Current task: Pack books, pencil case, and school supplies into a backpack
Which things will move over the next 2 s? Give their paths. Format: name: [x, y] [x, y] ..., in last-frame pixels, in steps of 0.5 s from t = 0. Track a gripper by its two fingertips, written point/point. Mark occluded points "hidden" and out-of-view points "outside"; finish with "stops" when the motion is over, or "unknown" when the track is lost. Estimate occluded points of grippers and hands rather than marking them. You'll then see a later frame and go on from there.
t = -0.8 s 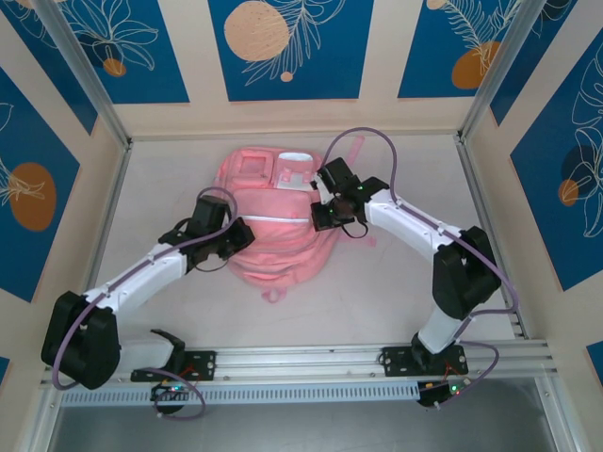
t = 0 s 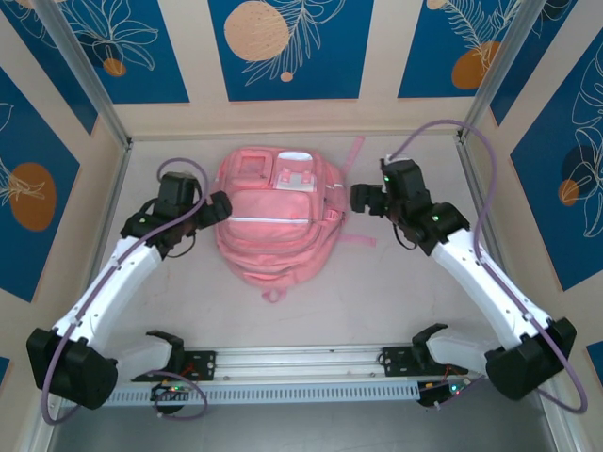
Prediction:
robot's left gripper: [188, 215]/[221, 203] [140, 237]/[174, 222] [154, 231]/[188, 225] [168, 219]/[201, 217] [171, 219]/[204, 217]
robot's right gripper: [366, 184]/[404, 188] [437, 208]/[469, 227] [407, 219]/[439, 229] [395, 207]/[427, 212] [386, 212]/[417, 215]

